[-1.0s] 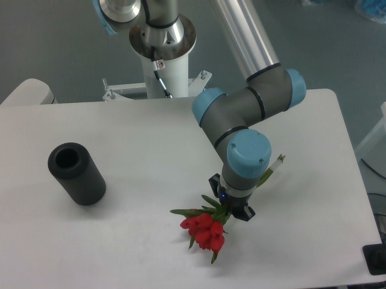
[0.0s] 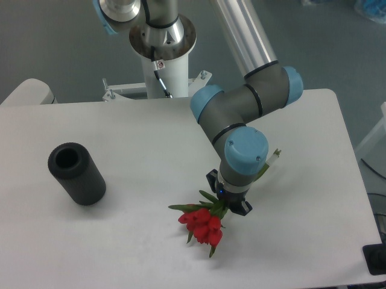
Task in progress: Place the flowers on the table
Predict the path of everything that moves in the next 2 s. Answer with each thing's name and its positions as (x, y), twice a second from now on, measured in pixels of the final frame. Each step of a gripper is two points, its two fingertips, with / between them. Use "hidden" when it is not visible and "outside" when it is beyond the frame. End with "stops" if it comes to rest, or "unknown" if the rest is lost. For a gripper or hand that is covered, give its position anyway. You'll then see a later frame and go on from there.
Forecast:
red tulip bouquet: (219, 209) (228, 200) (245, 196) (246, 199) (246, 203)
gripper: (224, 206)/(224, 205) (231, 196)/(230, 195) (250, 190)/(248, 188) (262, 198)/(235, 179) (267, 202)/(239, 182)

